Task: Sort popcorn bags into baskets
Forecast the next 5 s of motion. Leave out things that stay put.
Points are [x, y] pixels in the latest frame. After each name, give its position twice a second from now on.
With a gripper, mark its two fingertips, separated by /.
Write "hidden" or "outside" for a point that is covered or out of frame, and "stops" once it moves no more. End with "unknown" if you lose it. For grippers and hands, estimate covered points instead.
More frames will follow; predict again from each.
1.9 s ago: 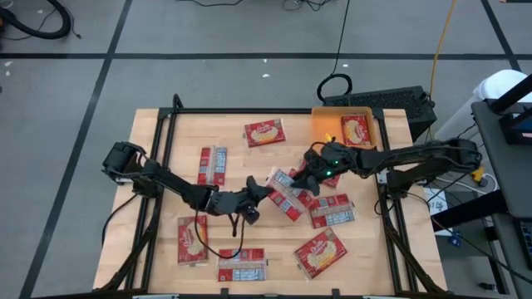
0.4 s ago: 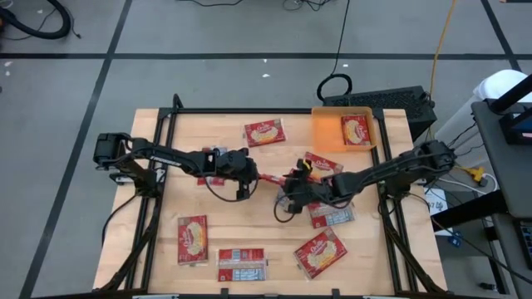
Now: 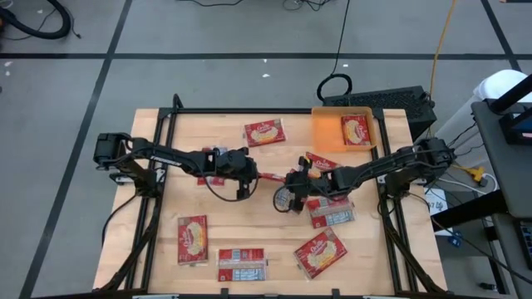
red popcorn bag: [275, 178] [280, 164] [316, 116] [325, 115] [330, 116] [327, 118] [323, 120] [322, 122] [322, 124] [323, 127] [324, 130]
robot's left gripper: [261, 176]/[261, 177] [253, 152]/[259, 163] [256, 164]/[261, 173] [263, 165]/[268, 174] [263, 165]/[268, 174] [263, 168]/[267, 177] stops
robot's right gripper: [284, 181]/[285, 180] [296, 170]/[296, 169] [328, 127]/[329, 127] [336, 124]/[337, 123] [332, 129]/[333, 129] [329, 132]/[330, 132] [326, 134]/[327, 134] [326, 136]/[326, 136] [329, 138]/[329, 138] [326, 139]/[330, 139] [328, 138]/[334, 138]

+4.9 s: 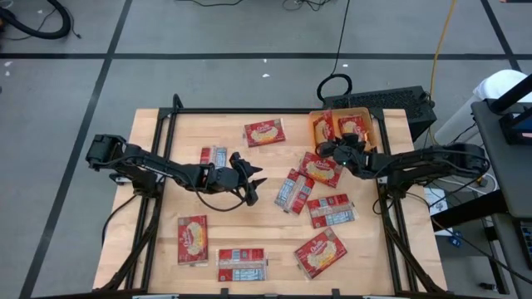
red popcorn bag: [264, 133] [264, 133] [264, 133] [264, 133] [264, 133] [264, 133] [264, 133] [265, 132] [263, 138] [262, 144] [262, 144]
robot's left gripper: [263, 170]/[267, 178] [263, 170]/[267, 178] [261, 162]/[266, 170] [259, 161]/[264, 169] [253, 144]/[259, 151] [246, 138]/[253, 145] [244, 140]/[254, 152] [251, 148]/[252, 149] [255, 153]/[256, 153] [251, 149]/[252, 151] [234, 138]/[241, 149]
robot's right gripper: [328, 138]/[334, 138] [331, 130]/[337, 129] [319, 150]/[322, 147] [328, 151]/[329, 151] [330, 144]/[330, 144] [319, 150]/[319, 150] [315, 164]/[315, 164] [313, 168]/[313, 168] [302, 164]/[302, 164] [285, 177]/[287, 173] [284, 180]/[286, 175]

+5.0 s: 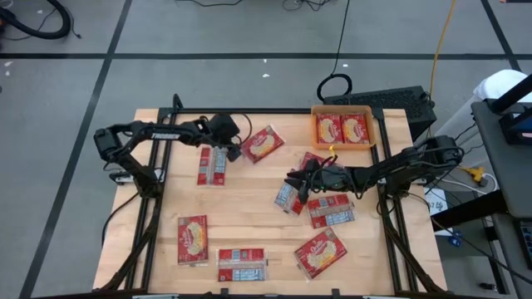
red popcorn bag: [262, 144] [263, 144] [267, 142] [270, 150] [272, 166] [271, 169] [271, 169] [272, 168] [268, 163] [263, 158] [261, 159]
robot's left gripper: [234, 138]/[241, 149] [238, 141]/[242, 152] [245, 147]/[245, 148] [254, 146]/[254, 146] [258, 163]/[258, 163] [258, 165]/[258, 165] [255, 152]/[254, 157] [236, 147]/[242, 158] [247, 163]/[251, 170] [252, 158]/[257, 172] [256, 156]/[255, 171]
robot's right gripper: [284, 180]/[286, 175] [284, 181]/[286, 176] [284, 181]/[286, 175] [277, 170]/[279, 162] [281, 163]/[281, 150] [279, 169]/[278, 157] [279, 165]/[279, 165] [288, 169]/[289, 169] [288, 159]/[288, 159] [279, 159]/[279, 159] [278, 167]/[278, 166]

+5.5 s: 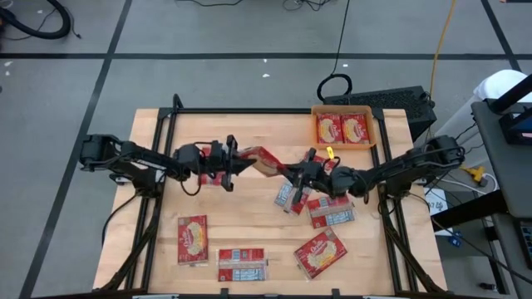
red popcorn bag: [261, 161] [261, 158] [262, 156] [307, 118] [333, 112] [346, 113] [352, 115] [351, 119] [350, 122] [351, 125] [353, 130]
robot's left gripper: [257, 157]/[257, 159] [256, 154]/[255, 155] [257, 154]/[257, 161] [255, 144]/[260, 161] [257, 160]/[260, 173] [258, 166]/[260, 177] stops
robot's right gripper: [277, 170]/[278, 168] [278, 172]/[280, 166] [281, 165]/[281, 164] [322, 134]/[322, 134] [347, 127]/[347, 127] [355, 126]/[355, 126] [359, 132]/[359, 132] [353, 137]/[354, 137] [354, 142]/[355, 142] [357, 143]/[358, 143] [356, 141]/[362, 141]

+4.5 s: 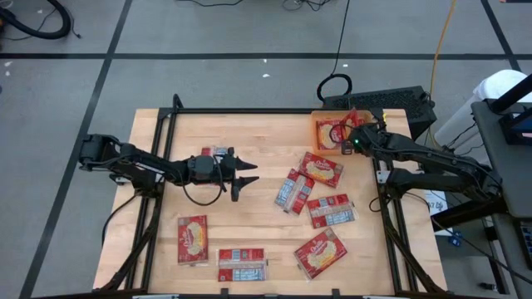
robot's left gripper: [258, 167]/[259, 177] [258, 167]/[259, 178] [257, 170]/[258, 179] [239, 171]/[244, 180] [223, 172]/[230, 180] [216, 184]/[222, 193] [214, 182]/[220, 196] [220, 179]/[223, 186] [223, 184]/[223, 184] [211, 178]/[217, 186] [199, 173]/[210, 180]
robot's right gripper: [357, 143]/[358, 143] [356, 141]/[362, 141] [331, 131]/[337, 129] [301, 175]/[303, 168] [293, 192]/[294, 185] [292, 192]/[293, 185] [291, 191]/[292, 184] [293, 189]/[294, 182] stops

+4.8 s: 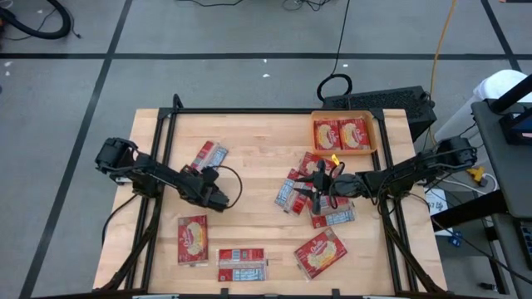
red popcorn bag: [208, 159] [217, 162] [226, 164] [234, 167] [235, 170] [236, 173] [241, 173] [253, 176] [258, 170] [260, 161] [262, 152]
robot's left gripper: [199, 174]/[210, 182] [205, 176]/[208, 179] [216, 177]/[216, 177] [222, 170]/[222, 170] [224, 173]/[224, 173] [226, 173]/[226, 173] [233, 170]/[234, 174] [254, 171]/[257, 184] [250, 174]/[250, 175] [253, 158]/[254, 159] [254, 151]/[255, 152]
robot's right gripper: [293, 188]/[294, 181] [293, 187]/[294, 180] [291, 185]/[292, 178] [267, 185]/[269, 176] [246, 177]/[249, 162] [241, 175]/[242, 169] [247, 173]/[247, 172] [261, 178]/[261, 177] [268, 171]/[269, 166] [281, 172]/[285, 163] [280, 170]/[282, 159]

